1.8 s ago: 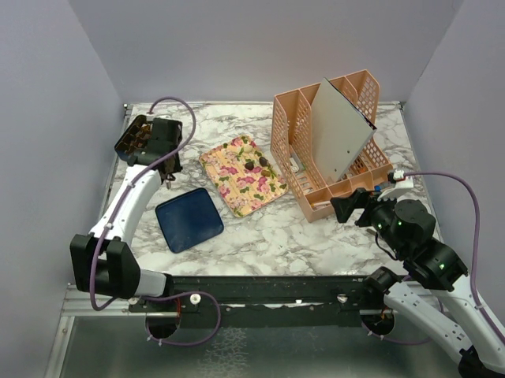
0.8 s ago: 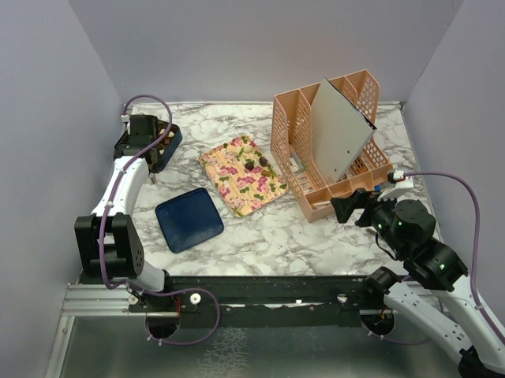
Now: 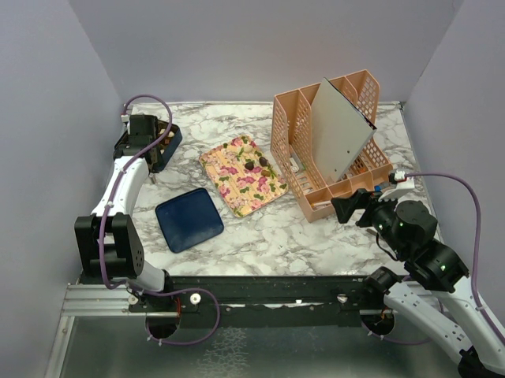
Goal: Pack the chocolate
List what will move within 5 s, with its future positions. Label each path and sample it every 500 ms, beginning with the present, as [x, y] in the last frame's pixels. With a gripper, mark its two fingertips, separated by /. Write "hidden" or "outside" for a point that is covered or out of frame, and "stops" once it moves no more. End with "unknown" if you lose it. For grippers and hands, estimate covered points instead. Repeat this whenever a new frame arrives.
metal tongs: [150, 157] [152, 150] [205, 159] [229, 170] [236, 173] [239, 176] [238, 179] [237, 180] [235, 179] [229, 173] [202, 159]
robot's left gripper: [143, 167]/[153, 163] [152, 162]/[163, 159] [199, 164]/[210, 165] [225, 173]/[236, 176] [228, 176]/[238, 179] [231, 180]/[241, 183] [231, 182]/[240, 185] [231, 183]/[238, 185] [224, 183]/[232, 185] [219, 180]/[227, 182] [193, 169]/[201, 170]

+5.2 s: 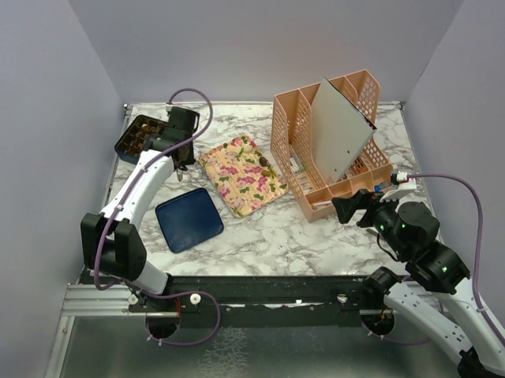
metal tongs: [183, 150] [150, 146] [140, 148] [142, 153] [143, 153] [142, 150] [166, 142] [211, 160] [236, 177] [248, 186] [252, 187]
robot's left gripper: [176, 160]/[185, 160] [142, 155]/[150, 153] [131, 160]/[139, 157] [135, 167]/[143, 164] [135, 168]/[146, 165] [138, 166]/[149, 163] [164, 154]/[174, 153] [208, 164]/[218, 165] [230, 185]/[240, 188] [239, 194]/[250, 198] [244, 194]/[255, 199]

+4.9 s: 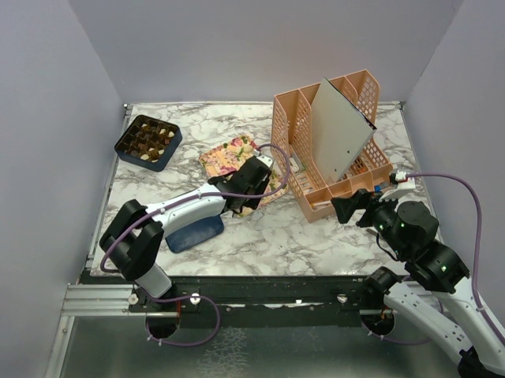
metal tongs: [252, 187] [252, 187] [251, 185] [248, 180] [245, 176] [247, 176] [248, 178] [248, 177] [240, 173] [208, 164] [171, 155]
robot's left gripper: [244, 194]/[254, 199] [246, 194]/[255, 198] [245, 194]/[253, 197] [240, 187]/[248, 190] [233, 180]/[242, 183] [235, 181]/[244, 185] [238, 179]/[247, 183] [239, 181]/[245, 184] [235, 179]/[241, 181] [202, 162]/[208, 163] [149, 154]/[155, 153]

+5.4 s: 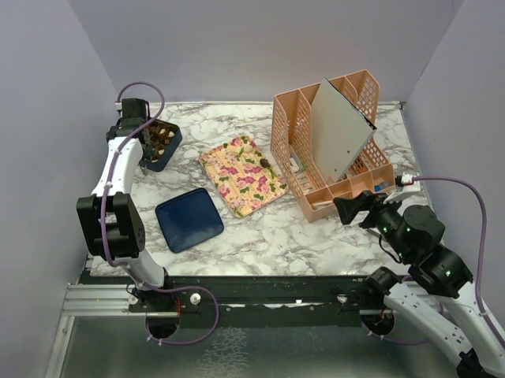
metal tongs: [141, 147] [137, 149] [134, 150] [134, 153] [133, 157] [133, 161] [135, 179] [137, 196] [137, 203] [141, 215] [143, 228]
robot's left gripper: [135, 159]/[141, 157] [130, 162]/[136, 160] [126, 164]/[134, 162] [125, 164]/[135, 161] [126, 156]/[136, 152] [136, 167]/[145, 163] [142, 188]/[151, 183] [138, 204]/[146, 198] [139, 211]/[147, 204] [139, 220]/[147, 212] [143, 231]/[150, 222]

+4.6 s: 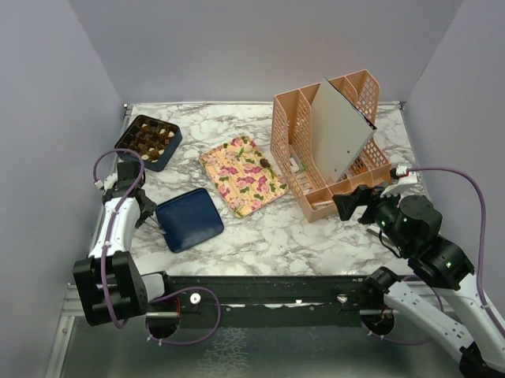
metal tongs: [142, 218] [143, 230] [143, 235] [143, 239] [143, 243] [144, 246] [146, 249] stops
robot's left gripper: [140, 222]/[147, 214] [142, 232]/[149, 223] [139, 239]/[145, 230] [138, 246]/[144, 236] [137, 247]/[141, 239] [134, 253]/[143, 237] [132, 254]/[143, 233] [130, 221]/[144, 202] [141, 171]/[155, 163] [149, 203]/[159, 197] [152, 214]/[160, 209]
robot's right gripper: [335, 195]/[362, 193] [335, 195]/[362, 193] [335, 195]/[362, 193] [335, 195]/[363, 193] [337, 196]/[364, 194] [335, 195]/[363, 193] [335, 195]/[362, 193] [330, 194]/[357, 192] [317, 188]/[343, 186] [317, 187]/[342, 184] [320, 186]/[345, 183]

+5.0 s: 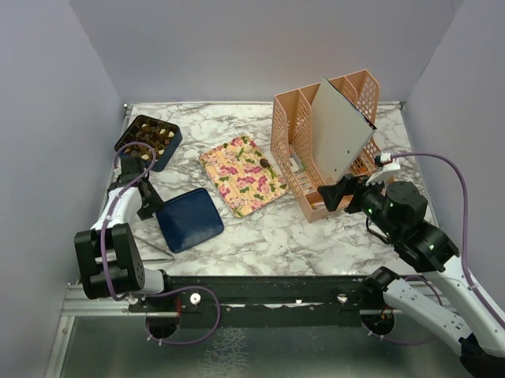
dark blue square lid: [189, 220] [189, 220] [189, 210] [191, 201] [195, 197] [199, 197] [202, 197] [204, 196] [211, 199] [212, 204] [222, 200]
robot's left gripper: [152, 214]/[160, 209] [155, 217]/[160, 214] [157, 213]/[157, 213] [156, 204]/[156, 204] [162, 204]/[162, 204] [165, 203]/[165, 203] [168, 202]/[168, 202] [171, 202]/[171, 202] [167, 200]/[172, 194] [148, 176]/[159, 168] [143, 154]/[151, 151]
robot's right gripper: [320, 186]/[346, 183] [322, 187]/[348, 184] [320, 177]/[344, 175] [291, 163]/[313, 159] [254, 197]/[263, 175] [241, 214]/[238, 200] [228, 209]/[224, 199] [223, 205]/[221, 201] [227, 206]/[226, 204] [229, 211]/[228, 209] [240, 210]/[240, 208]

